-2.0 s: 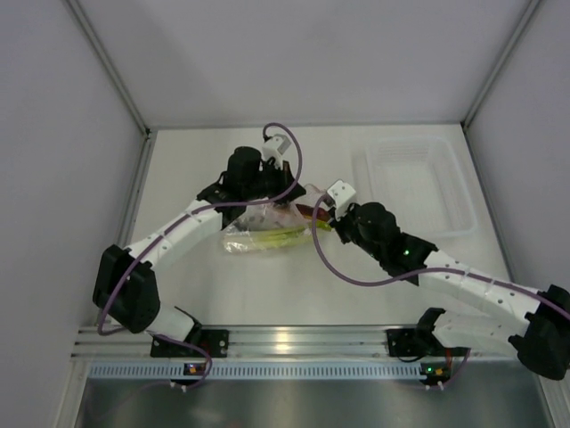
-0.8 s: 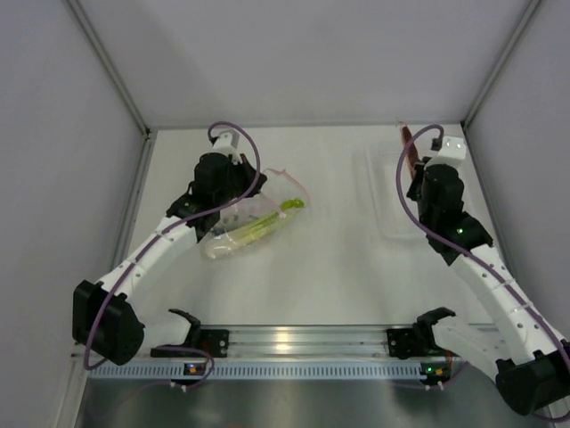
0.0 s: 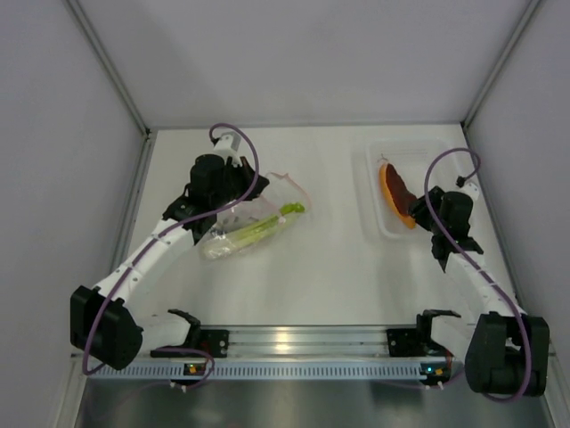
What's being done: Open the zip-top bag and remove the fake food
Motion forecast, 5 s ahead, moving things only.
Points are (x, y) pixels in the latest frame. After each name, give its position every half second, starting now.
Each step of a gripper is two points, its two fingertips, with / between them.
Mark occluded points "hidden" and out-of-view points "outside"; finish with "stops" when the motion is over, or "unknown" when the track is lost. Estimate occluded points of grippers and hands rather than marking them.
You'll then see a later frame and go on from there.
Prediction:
clear zip-top bag: (255, 217) (267, 214) (285, 214) (288, 219) (285, 230) (276, 234) (273, 236) (276, 237) (276, 239) (274, 242) (275, 245)
fake celery stalk: (252, 232) (263, 232) (283, 234) (284, 238) (282, 242) (273, 242) (271, 243) (277, 245) stops
grey fake fish: (232, 224) (246, 221) (274, 218) (280, 218) (277, 217) (269, 216) (265, 217) hidden hidden hidden (256, 225)
robot's left gripper: (267, 181)/(267, 181) (280, 180)/(280, 180) (299, 179)/(299, 179) (303, 183)/(303, 183) (306, 199)/(306, 199) (296, 210)/(296, 210) (296, 216)/(296, 216) (301, 224)/(301, 224) (297, 226)/(297, 226) (295, 228)/(295, 228) (295, 222)/(295, 222)
robot's right gripper: (411, 203)/(420, 209) (414, 179)/(431, 187) (309, 212)/(319, 204) (299, 229)/(311, 216) (301, 246)/(315, 231) (293, 252)/(309, 236) (292, 253)/(309, 239) (296, 249)/(315, 236) (298, 257)/(313, 241) (302, 250)/(305, 247) (299, 246)/(302, 243)

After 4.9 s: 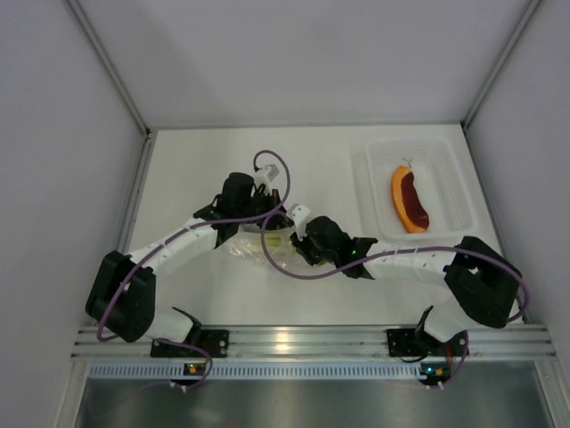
clear zip-top bag: (273, 245) (280, 246) (281, 245) (283, 232) (279, 230) (279, 232) (275, 232) (275, 238) (277, 242) (279, 243) (274, 237)
fake celery stalk: (281, 243) (280, 240) (280, 244) (284, 238) (282, 227) (284, 223) (288, 235) (282, 237) (281, 242) (282, 245) (285, 239)
robot's left gripper: (295, 223)/(295, 223) (305, 225)/(305, 225) (301, 228)/(301, 228) (292, 228)/(292, 228) (285, 221)/(285, 221) (270, 223)/(270, 223) (265, 222)/(265, 222) (271, 221)/(271, 221) (274, 226)/(274, 226) stops
robot's right gripper: (298, 249)/(301, 246) (297, 239)/(300, 236) (311, 243)/(313, 239) (323, 222)/(326, 219) (282, 212)/(285, 209) (294, 230)/(297, 227) (308, 243)/(311, 240) (288, 241)/(293, 236) (288, 255)/(297, 246) (290, 251)/(293, 248) (290, 237)/(293, 234)

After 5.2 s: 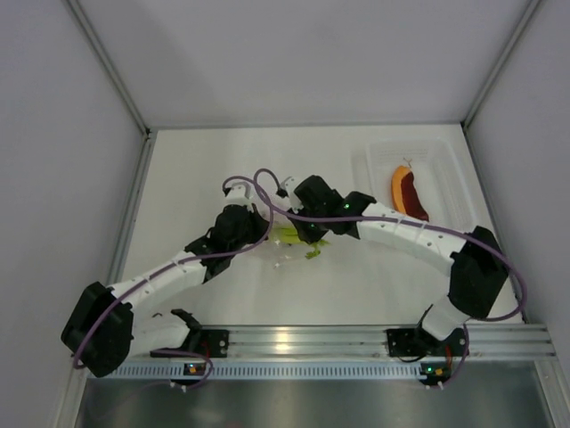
clear zip-top bag: (272, 234) (266, 230) (264, 227) (266, 228) (266, 229) (269, 230) (272, 231) (272, 231) (272, 232) (286, 230) (306, 227)
fake celery stalk: (287, 235) (316, 226) (346, 207) (408, 171) (427, 171) (427, 184) (427, 193) stops
grey fake fish: hidden (261, 231) (258, 227) (257, 227) (257, 228) (258, 230) (259, 231) (261, 233) (264, 234) (280, 232) (304, 230)
robot's left gripper: (268, 224)/(268, 224) (262, 220)/(262, 220) (259, 219)/(259, 219) (257, 221)/(257, 221) (256, 222)/(256, 222) (260, 224)/(260, 224) (269, 215)/(269, 215) (275, 206)/(275, 206) (286, 206)/(286, 206) (288, 203)/(288, 203) (290, 200)/(290, 200)
robot's right gripper: (301, 237)/(304, 234) (333, 225)/(337, 222) (375, 208)/(379, 205) (423, 177)/(428, 177) (434, 172)/(439, 173) (429, 182)/(460, 190) (373, 175)/(402, 176) (298, 213)/(309, 208) (285, 221)/(297, 217) (312, 215)/(324, 212) (335, 193)/(348, 189)

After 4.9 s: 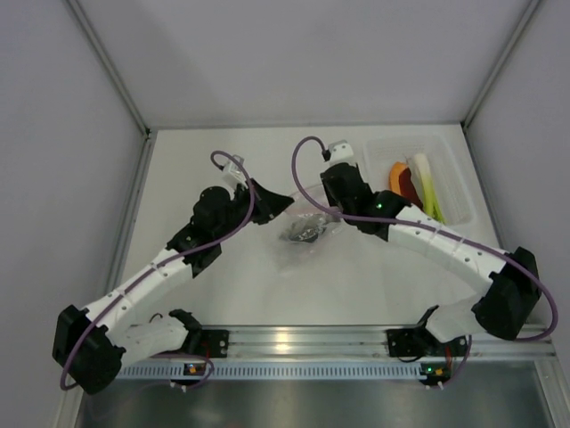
clear zip-top bag: (308, 226) (293, 233) (287, 236) (284, 233) (287, 224) (301, 210) (309, 210) (307, 228) (318, 231) (329, 234) (328, 234)
grey fake fish: (305, 229) (291, 237) (291, 238) (291, 233) (293, 225) (302, 216) (329, 218) (324, 229) (331, 230) (337, 233) (333, 235)
robot's left gripper: (291, 199)/(291, 199) (288, 214)/(288, 214) (293, 225)/(293, 225) (297, 223)/(297, 223) (296, 200)/(296, 200) (282, 180)/(282, 180) (262, 205)/(262, 205) (259, 217)/(259, 217) (266, 222)/(266, 222) (290, 231)/(290, 231) (291, 230)/(291, 230)
robot's right gripper: (337, 193)/(350, 188) (309, 240)/(317, 235) (295, 243)/(302, 237) (286, 230)/(296, 222) (285, 217)/(291, 214) (324, 188)/(332, 185) (328, 191)/(335, 185) (315, 223)/(324, 217) (315, 220)/(330, 212) (337, 221)/(357, 215) (329, 219)/(349, 215)

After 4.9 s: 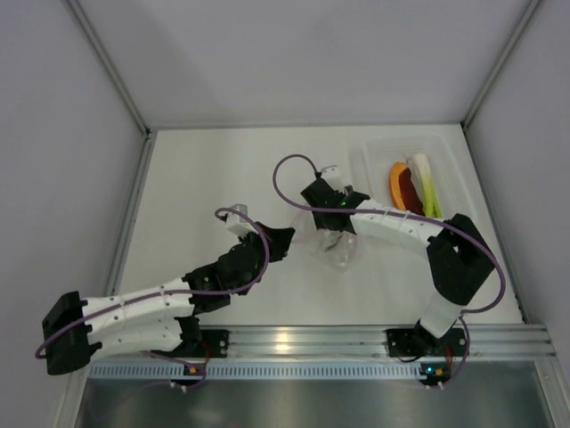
clear zip-top bag: (329, 235) (325, 231) (316, 229) (314, 234) (325, 244) (327, 247) (326, 239) (325, 231) (303, 223) (265, 213) (227, 202)
grey fake fish: (333, 235) (332, 235) (321, 237) (315, 231) (305, 208) (309, 196) (333, 174) (357, 152) (367, 152) (374, 163) (380, 174)
robot's left gripper: (292, 230)/(292, 230) (289, 229)/(289, 229) (276, 215)/(276, 215) (267, 201)/(267, 201) (278, 207)/(278, 207) (278, 208)/(278, 208) (276, 201)/(276, 201) (275, 205)/(275, 205) (250, 197)/(250, 197) (221, 175)/(221, 175) (201, 164)/(201, 164)
robot's right gripper: (329, 220)/(351, 215) (331, 214)/(337, 213) (318, 214)/(324, 212) (302, 232)/(307, 227) (296, 216)/(301, 210) (304, 195)/(309, 189) (328, 177)/(333, 175) (348, 137)/(353, 137) (386, 139)/(393, 141) (395, 164)/(401, 164) (392, 171)/(424, 170)

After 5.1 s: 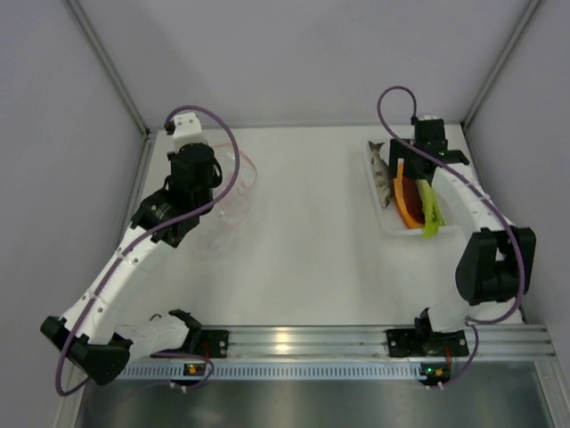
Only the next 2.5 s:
clear zip-top bag: (223, 200) (231, 208) (224, 213) stops
robot's left gripper: (199, 160)/(199, 160) (236, 165)/(236, 165) (250, 175)/(278, 175) (190, 186)/(226, 180) (147, 222)/(184, 214) (146, 225)/(183, 215)
robot's right gripper: (394, 172)/(427, 173) (400, 168)/(434, 172) (397, 185)/(430, 186) (394, 198)/(428, 198) (406, 205)/(443, 205) (408, 208)/(446, 209)

